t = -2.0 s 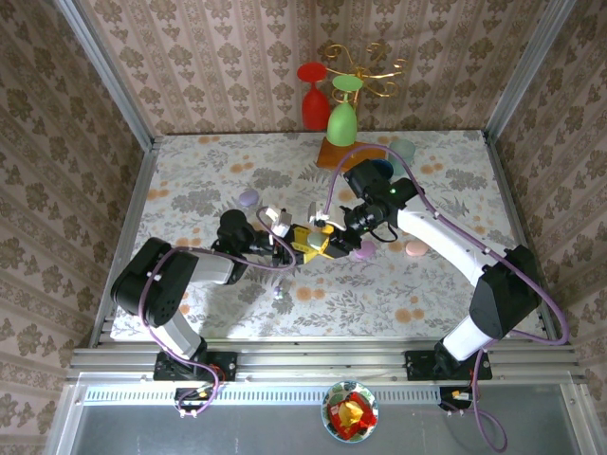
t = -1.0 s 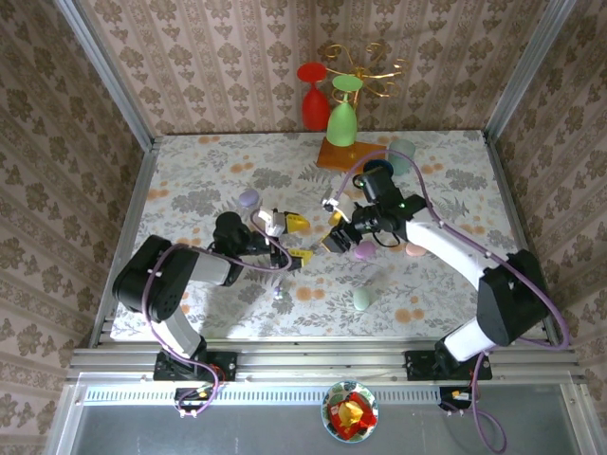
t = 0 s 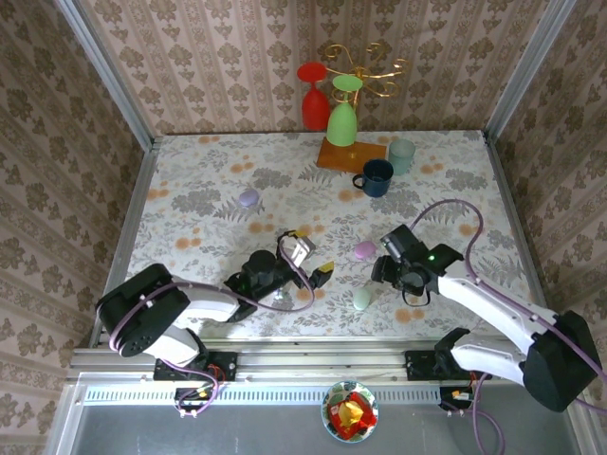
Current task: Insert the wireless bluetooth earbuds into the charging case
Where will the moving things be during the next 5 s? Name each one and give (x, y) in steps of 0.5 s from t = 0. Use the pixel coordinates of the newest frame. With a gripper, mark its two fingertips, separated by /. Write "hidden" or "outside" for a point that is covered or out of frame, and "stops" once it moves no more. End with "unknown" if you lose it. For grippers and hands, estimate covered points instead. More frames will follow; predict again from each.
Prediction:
mint green charging case: (361, 299) (361, 299) (360, 299) (361, 267) (357, 261) (357, 258) (355, 256) (347, 248) (334, 232) (329, 228) (328, 225)
robot's left gripper: (308, 236)/(331, 261) (291, 245)/(317, 269) (294, 249)/(320, 273) (318, 258)/(341, 285) (342, 249)/(357, 268) (345, 251)/(358, 269) (351, 254)/(357, 263) (335, 241)/(342, 250) (326, 228)/(331, 237) (326, 228)/(330, 237) (324, 220)/(334, 240)
robot's right gripper: (380, 274)/(404, 282) (354, 287)/(374, 294) (358, 289)/(369, 293) (360, 256)/(368, 263) (355, 251)/(362, 260) (355, 248)/(362, 256) (355, 246)/(362, 255) (355, 226)/(372, 238) (341, 220)/(350, 229) (335, 221)/(339, 228) (336, 222)/(337, 225)

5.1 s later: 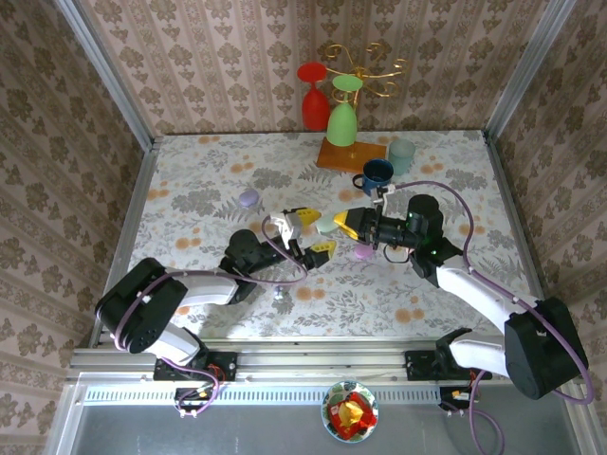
mint green charging case: (327, 224) (328, 218) (329, 215) (329, 218) (328, 219) (329, 221) (329, 223) (330, 226) (330, 228) (309, 215) (288, 203)
robot's left gripper: (321, 216)/(335, 242) (324, 213)/(336, 232) (326, 210)/(338, 229) (327, 211)/(338, 227) (330, 214)/(338, 226) (331, 218)/(337, 229) (332, 230)/(333, 241) (333, 230)/(334, 242) (335, 234)/(336, 246) (325, 226)/(327, 237) (288, 204)/(292, 214)
robot's right gripper: (336, 219)/(337, 222) (338, 214)/(338, 217) (338, 211)/(338, 215) (337, 215)/(337, 219) (337, 215)/(337, 219) (338, 215)/(341, 227) (336, 233)/(353, 217) (331, 235)/(350, 215) (335, 217)/(356, 201) (340, 218)/(360, 203) (330, 230)/(346, 231)

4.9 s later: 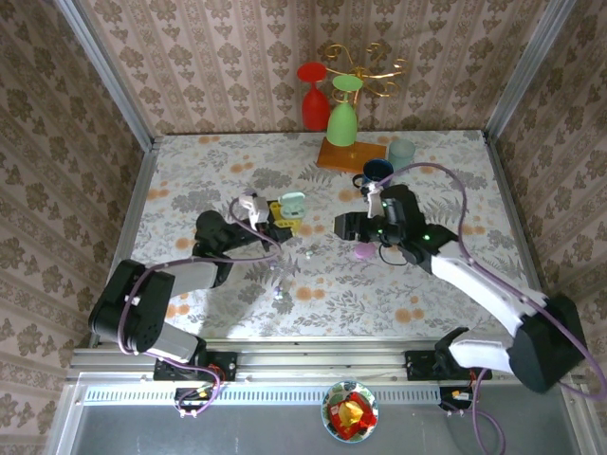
mint green charging case: (292, 205) (271, 198) (252, 193) (238, 189) (223, 185) (218, 184) (218, 185) (218, 185) (219, 185) (250, 199) (267, 213)
mint green earbud: (309, 254) (309, 254) (309, 254) (309, 254) (309, 254) hidden hidden hidden hidden hidden (281, 224)
robot's left gripper: (296, 209)/(300, 219) (265, 195)/(271, 204) (263, 197)/(269, 206) (256, 197)/(263, 205) (228, 188)/(237, 194) (223, 188)/(232, 193) (223, 188)/(232, 193) (222, 188)/(232, 193) (223, 189)/(233, 194) (255, 202)/(261, 211) (275, 217)/(278, 228)
robot's right gripper: (335, 223)/(352, 222) (312, 253)/(327, 256) (300, 246)/(314, 250) (293, 239)/(307, 243) (295, 241)/(313, 236) (302, 253)/(314, 246) (303, 252)/(311, 246) (305, 253)/(312, 247) (308, 253)/(312, 250) (315, 232)/(320, 230) (289, 221)/(292, 220)

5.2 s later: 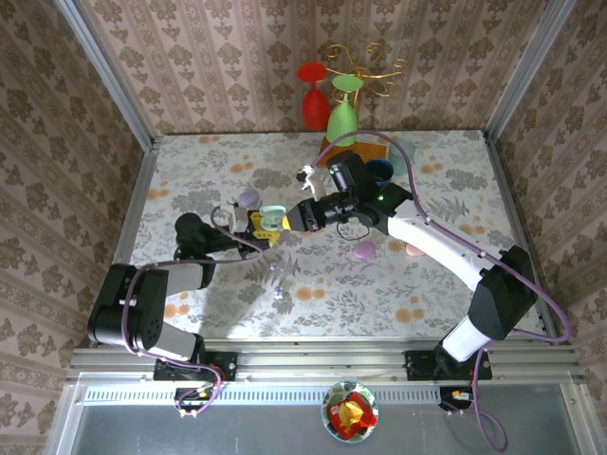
mint green charging case: (273, 218) (274, 220) (274, 221) (265, 212) (255, 201) (253, 199) (253, 198) (255, 201) (266, 209) (290, 221) (304, 226)
mint green earbud: (281, 224) (277, 224) (276, 225) (268, 217) (258, 206) (256, 205) (256, 204) (258, 206) (269, 215) (292, 227) (304, 231)
mint green earbud: (278, 296) (278, 296) (278, 296) (278, 296) (278, 296) (278, 296) (278, 296) (281, 291) (298, 274) (321, 245) (319, 232)
robot's left gripper: (277, 221)/(279, 232) (280, 225)/(281, 236) (280, 224)/(281, 236) (274, 218)/(276, 229) (259, 203)/(264, 213) (259, 202)/(264, 212) (258, 200)/(263, 210) (258, 201)/(264, 212) (269, 208)/(274, 219) (295, 224)/(299, 235) (312, 227)/(315, 238)
robot's right gripper: (284, 223)/(287, 222) (281, 223)/(284, 222) (280, 223)/(286, 221) (285, 228)/(296, 223) (295, 256)/(307, 259) (282, 285)/(293, 290) (278, 292)/(285, 295) (278, 291)/(282, 293) (300, 265)/(305, 267) (332, 241)/(337, 243) (320, 228)/(325, 229)

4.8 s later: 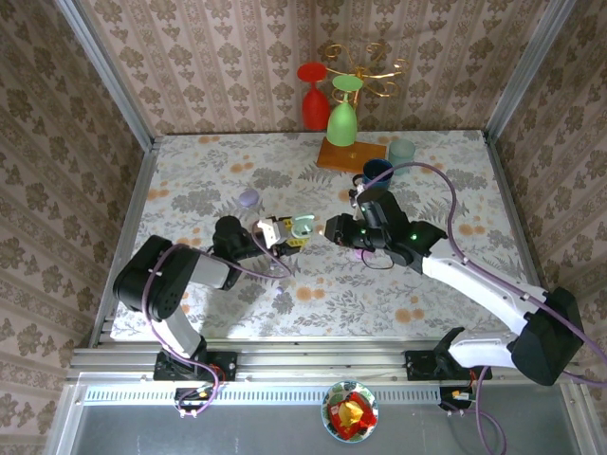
mint green charging case: (303, 226) (306, 227) (309, 228) (313, 229) (318, 231) (315, 221) (320, 214) (327, 219) (335, 224) (341, 228) (342, 229)
mint green earbud: (304, 231) hidden hidden hidden (318, 236) hidden hidden hidden hidden hidden hidden
robot's left gripper: (304, 226)/(308, 237) (316, 228)/(319, 240) (317, 229)/(320, 241) (315, 228)/(318, 239) (319, 230)/(322, 242) (316, 218)/(321, 229) (323, 211)/(328, 222) (326, 211)/(330, 222) (280, 192)/(301, 215) (248, 185)/(271, 205) (241, 188)/(262, 208)
robot's right gripper: (326, 229)/(331, 231) (316, 229)/(321, 230) (311, 231)/(317, 232) (312, 225)/(324, 227) (316, 210)/(325, 212) (323, 225)/(333, 226) (323, 213)/(334, 224) (323, 208)/(326, 212) (345, 214)/(349, 219) (339, 223)/(345, 227) (337, 219)/(353, 226)

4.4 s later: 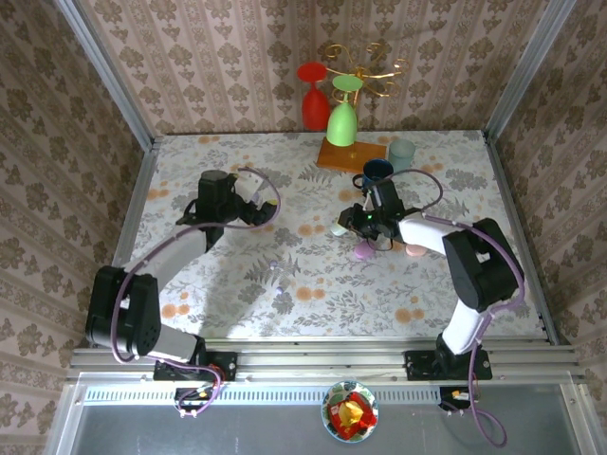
lavender charging case: (249, 198) (249, 198) (249, 198) (249, 198) (248, 200) hidden (265, 213) (269, 212) (271, 213) (297, 219) (311, 227)
robot's left gripper: (249, 182)/(274, 202) (242, 190)/(264, 210) (242, 184)/(258, 202) (247, 192)/(258, 205) (250, 194)/(257, 200) (245, 189)/(254, 188) (259, 209)/(264, 201) (264, 209)/(267, 200) (257, 212)/(270, 192) (251, 183)/(279, 197) (295, 210)/(301, 240)
robot's right gripper: (340, 222)/(346, 225) (337, 223)/(352, 230) (340, 212)/(356, 219) (342, 216)/(358, 222) (333, 219)/(349, 224) (307, 222)/(323, 219) (281, 228)/(296, 219) (265, 221)/(275, 213) (268, 218)/(272, 215) (311, 210)/(314, 210) (316, 234)/(317, 234)

